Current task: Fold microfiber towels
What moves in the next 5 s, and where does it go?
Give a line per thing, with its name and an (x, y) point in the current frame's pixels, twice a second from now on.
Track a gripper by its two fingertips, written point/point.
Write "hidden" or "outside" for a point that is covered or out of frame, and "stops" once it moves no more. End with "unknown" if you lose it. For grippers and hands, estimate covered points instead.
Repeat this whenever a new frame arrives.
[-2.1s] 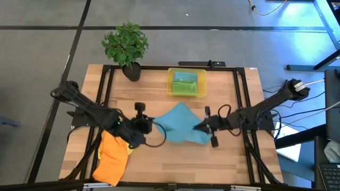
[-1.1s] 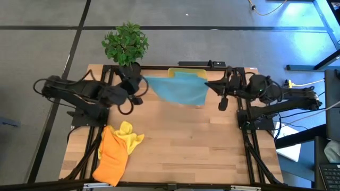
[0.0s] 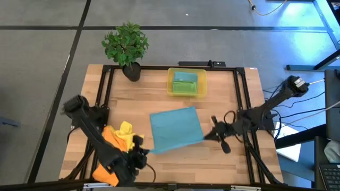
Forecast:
blue microfiber towel: (176, 130) (177, 137) (177, 142) (177, 141) (177, 142) (177, 141) (176, 139) (177, 132) (177, 129) stops
robot's left gripper: (149, 151)/(149, 151) (150, 164)/(150, 164) (153, 169)/(153, 169) (154, 167)/(154, 167) (155, 167)/(155, 167) (155, 166)/(155, 166) (154, 166)/(154, 166) (153, 138)/(153, 138) (154, 126)/(154, 126) (151, 119)/(151, 119) (151, 118)/(151, 118)
robot's right gripper: (203, 139)/(203, 139) (204, 160)/(204, 160) (203, 167)/(203, 166) (203, 164)/(202, 162) (202, 167)/(200, 162) (199, 165)/(198, 164) (195, 153)/(195, 153) (198, 133)/(198, 133) (197, 122)/(197, 122) (193, 112)/(193, 112) (193, 110)/(194, 110)

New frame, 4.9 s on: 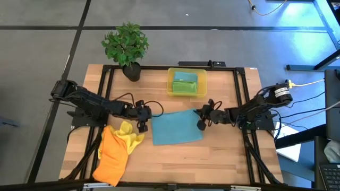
robot's left gripper: (151, 118)/(151, 118) (147, 117)/(148, 119) (156, 122)/(156, 124) (158, 133)/(158, 135) (160, 131)/(160, 133) (165, 133)/(165, 135) (168, 140)/(168, 143) (163, 140)/(163, 142) (161, 139)/(161, 141) (158, 135)/(159, 137) (157, 128)/(157, 129)
robot's right gripper: (193, 111)/(193, 111) (192, 112)/(194, 108) (192, 114)/(193, 110) (193, 128)/(193, 123) (191, 129)/(191, 124) (189, 128)/(189, 124) (191, 123)/(191, 123) (193, 111)/(193, 111) (193, 113)/(193, 113) (198, 121)/(198, 121) (198, 134)/(198, 134)

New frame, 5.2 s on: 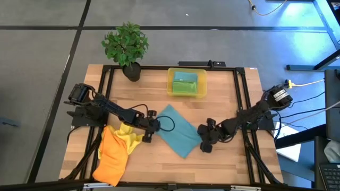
robot's left gripper: (157, 128)/(157, 130) (159, 129)/(158, 131) (156, 128)/(156, 130) (153, 121)/(153, 123) (153, 104)/(153, 106) (171, 131)/(171, 133) (180, 152)/(180, 152) (182, 153)/(182, 153) (174, 153)/(174, 153) (165, 154)/(165, 154) (163, 150)/(162, 151)
robot's right gripper: (200, 136)/(200, 136) (202, 140)/(202, 140) (202, 141)/(202, 141) (203, 143)/(204, 143) (201, 147)/(201, 146) (200, 151)/(200, 151) (188, 124)/(188, 124) (183, 116)/(183, 116) (184, 113)/(184, 113) (190, 122)/(190, 122) (192, 122)/(192, 121)

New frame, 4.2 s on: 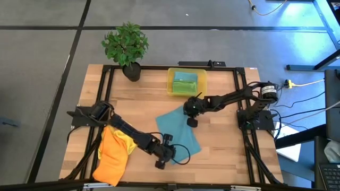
robot's left gripper: (170, 154)/(170, 154) (163, 152)/(163, 152) (164, 149)/(163, 150) (166, 148)/(165, 150) (167, 148)/(166, 151) (168, 148)/(167, 152) (159, 159)/(157, 163) (158, 154)/(155, 158) (161, 158)/(159, 162) (159, 155)/(155, 161) (159, 156)/(153, 160)
robot's right gripper: (186, 115)/(186, 115) (192, 121)/(192, 121) (191, 122)/(191, 121) (191, 120)/(191, 119) (191, 120)/(192, 119) (194, 132)/(194, 131) (193, 142)/(193, 140) stops

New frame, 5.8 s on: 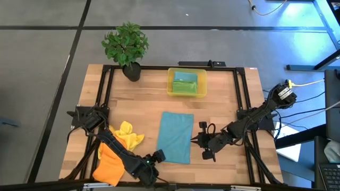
robot's left gripper: (163, 154)/(158, 156) (160, 155)/(159, 156) (160, 155)/(160, 156) (163, 155)/(163, 155) (166, 158)/(166, 158) (168, 156)/(168, 156) (167, 153)/(167, 153) (169, 151)/(169, 151) stops
robot's right gripper: (191, 142)/(191, 140) (192, 144)/(191, 142) (191, 151)/(191, 150) (191, 154)/(191, 153) (193, 160)/(190, 155) (194, 165)/(190, 156) (194, 163)/(190, 154) (193, 162)/(190, 153) (192, 157)/(190, 150) (192, 158)/(190, 155) (192, 156)/(192, 156)

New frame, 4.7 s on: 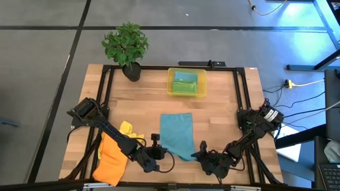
blue microfiber towel: (177, 136) (177, 134) (177, 133) (177, 131) (177, 127) (177, 126) stops
robot's left gripper: (168, 150)/(168, 150) (167, 148)/(167, 148) (168, 145)/(168, 145) (167, 136)/(167, 136) (165, 129)/(165, 129) (164, 120)/(164, 120) (164, 120)/(164, 120) (164, 114)/(164, 117) (163, 116)/(164, 118) (166, 122)/(166, 125) (166, 115)/(166, 115)
robot's right gripper: (192, 158)/(191, 156) (191, 153)/(191, 153) (190, 148)/(190, 148) (193, 137)/(193, 137) (190, 128)/(190, 128) (189, 119)/(189, 119) (189, 117)/(189, 117) (189, 120)/(189, 118) (192, 112)/(195, 106) (186, 124)/(187, 120) (187, 115)/(187, 115)

